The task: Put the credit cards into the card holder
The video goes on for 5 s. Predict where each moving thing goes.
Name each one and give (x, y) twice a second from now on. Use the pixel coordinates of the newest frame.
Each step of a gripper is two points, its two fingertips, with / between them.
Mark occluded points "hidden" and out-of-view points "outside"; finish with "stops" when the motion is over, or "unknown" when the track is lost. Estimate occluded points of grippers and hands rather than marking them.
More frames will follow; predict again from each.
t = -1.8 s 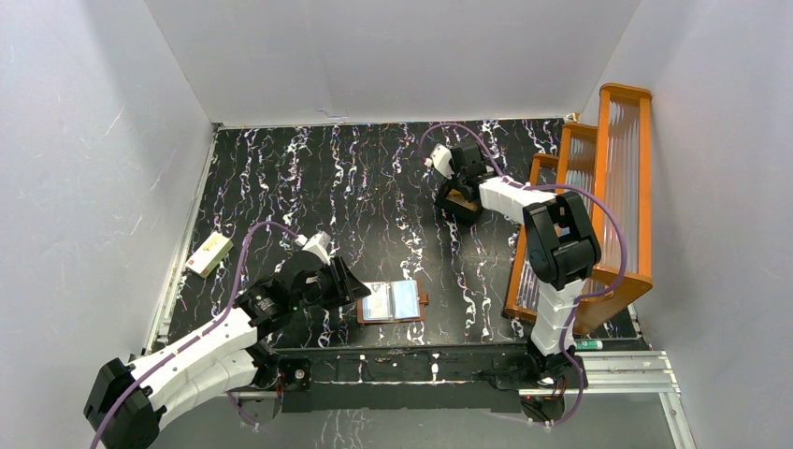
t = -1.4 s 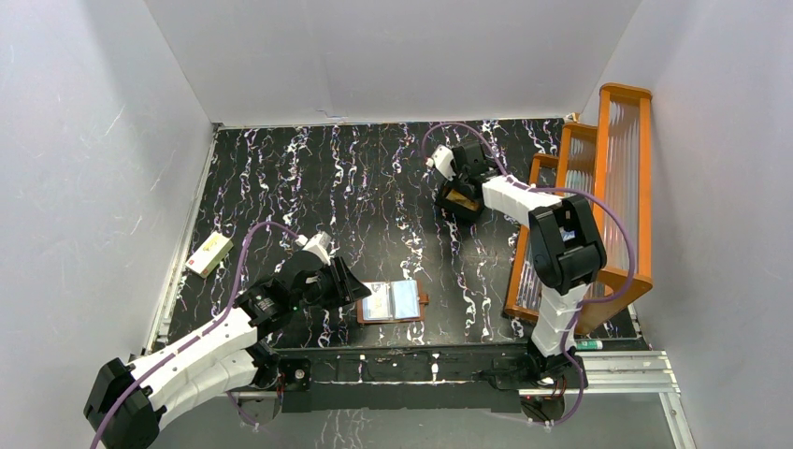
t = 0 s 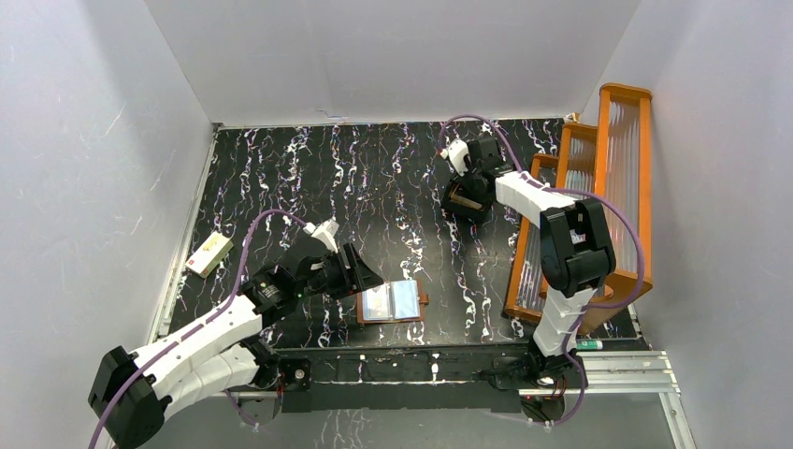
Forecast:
black card tray: (470, 196) (470, 196) (470, 196) (470, 196) (470, 194) (474, 186) (477, 180) (477, 179) stops
gold credit card with black stripe: (467, 196) (467, 196) (467, 196) (467, 197) (468, 196) (470, 192) (473, 186) (473, 185) (474, 183) (482, 170) (485, 162)
robot's right gripper: (481, 191)/(484, 188) (482, 184)/(482, 184) (480, 176)/(483, 173) (479, 188)/(488, 175) (484, 179)/(488, 173) (487, 175)/(487, 175) (488, 174)/(488, 174) (488, 176)/(488, 176) (487, 172)/(487, 172) (500, 154)/(500, 154) (494, 160)/(494, 160)

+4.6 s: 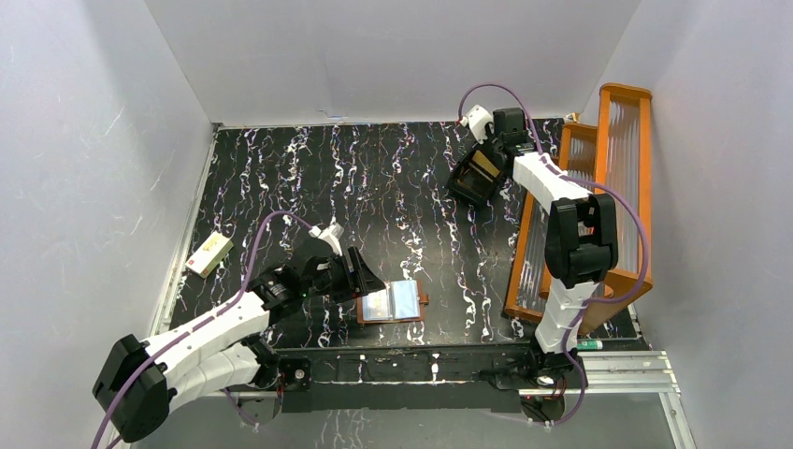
gold credit card with black stripe: (486, 164) (484, 161) (431, 182) (394, 205) (387, 215) (386, 240) (379, 285) (382, 297) stops
robot's left gripper: (369, 291)/(383, 286) (370, 289)/(385, 284) (381, 249)/(394, 243) (373, 225)/(385, 218) (376, 218)/(376, 218) (374, 252)/(374, 252) (375, 286)/(375, 286) (375, 297)/(375, 297) stops
robot's right gripper: (501, 154)/(501, 154) (492, 159)/(492, 159) (447, 179)/(447, 179) (400, 221)/(400, 221) (400, 223)/(400, 223) (408, 242)/(414, 242) (412, 278)/(423, 277) (412, 291)/(423, 289) stops

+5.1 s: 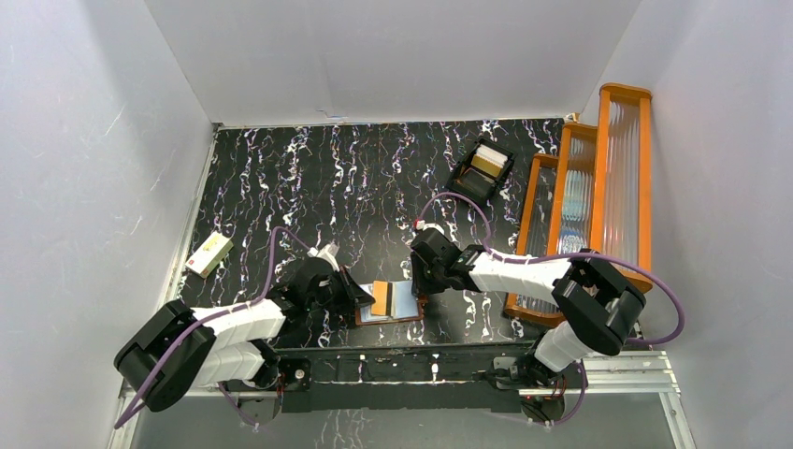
gold credit card with black stripe: (384, 298) (391, 300) (396, 301) (401, 301) (403, 302) (401, 304) (403, 305) (407, 305) stops
robot's left gripper: (373, 299)/(373, 299) (382, 302)/(382, 302) (389, 305)/(389, 305) (394, 307)/(399, 305) (394, 306)/(405, 304) (384, 307)/(399, 303) (394, 303)/(410, 300) (397, 300)/(413, 297) (374, 298)/(393, 294) stops

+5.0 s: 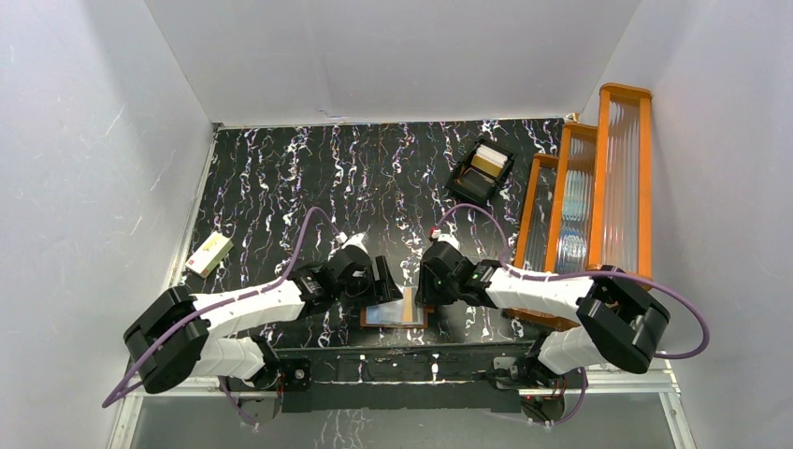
robot's left gripper: (381, 299)/(401, 296) (396, 295)/(414, 291) (398, 296)/(415, 293) (370, 289)/(390, 285) (355, 291)/(375, 287) (358, 294)/(378, 291) (361, 293)/(381, 289) stops
robot's right gripper: (416, 299)/(427, 299) (413, 298)/(424, 298) (428, 292)/(440, 292) (437, 220)/(459, 214) (477, 168)/(496, 156) (489, 169)/(503, 156) (486, 165)/(497, 151) (488, 167)/(496, 156) (490, 164)/(496, 156) stops

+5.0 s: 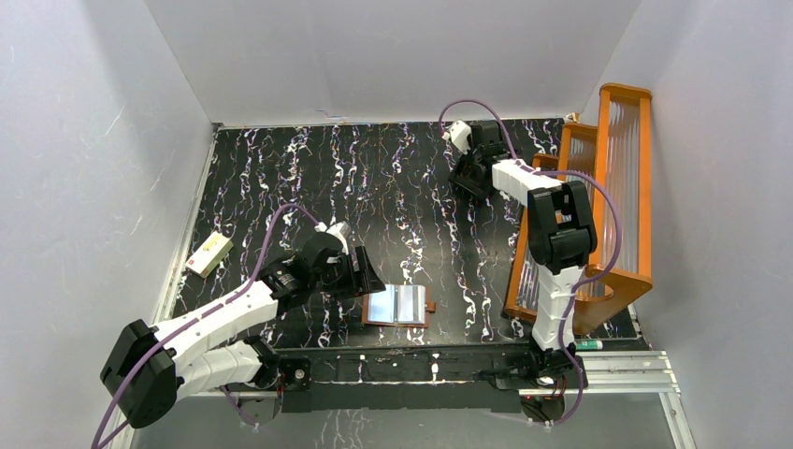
gold credit card with black stripe: hidden hidden hidden (430, 177) (413, 243) (404, 275) (402, 286) (402, 296) (401, 300) stops
robot's left gripper: (364, 291)/(383, 287) (364, 293)/(383, 289) (360, 292)/(379, 287) (351, 291)/(368, 285) (352, 300)/(370, 294) (360, 307)/(372, 302) (366, 310)/(366, 310) stops
robot's right gripper: (492, 159)/(494, 156) (491, 164)/(491, 164) (468, 159)/(468, 159) (432, 180)/(432, 180) (415, 257)/(415, 257) (405, 279)/(405, 279) (407, 293)/(407, 293) (405, 300)/(405, 300) (404, 303)/(404, 303) (407, 305)/(407, 305) (402, 310)/(402, 310)

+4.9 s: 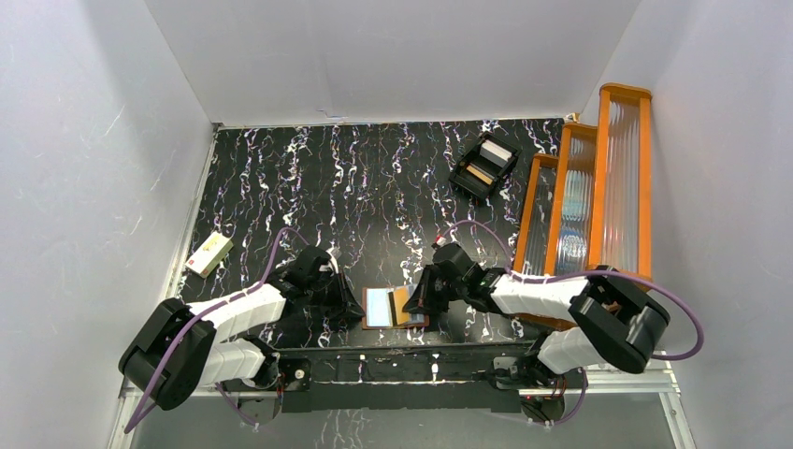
brown card holder with clear sleeves: (395, 308) (395, 308) (395, 307) (395, 306) (395, 307) (394, 307) (391, 308) (386, 306) (382, 304) (382, 304) (375, 301)
gold credit card with black stripe: (400, 306) (396, 305) (394, 304) (394, 304) (391, 305) (382, 306) (377, 306) (372, 304) (368, 301) (369, 300) (362, 298)
robot's left gripper: (363, 314)/(363, 314) (363, 314)/(363, 314) (363, 314)/(363, 314) (363, 314)/(363, 314) (363, 314)/(363, 314) (363, 315)/(363, 315) (359, 314)/(359, 314) (353, 310)/(353, 310) (351, 306)/(351, 306) (351, 304)/(351, 304) (343, 300)/(343, 300)
robot's right gripper: (405, 309)/(405, 309) (401, 307)/(401, 307) (399, 304)/(399, 304) (398, 302)/(406, 304) (390, 304)/(399, 305) (381, 308)/(390, 308) (386, 305)/(399, 302) (404, 309)/(414, 300) (409, 309)/(415, 297) (411, 308)/(413, 303) (400, 299)/(401, 297)

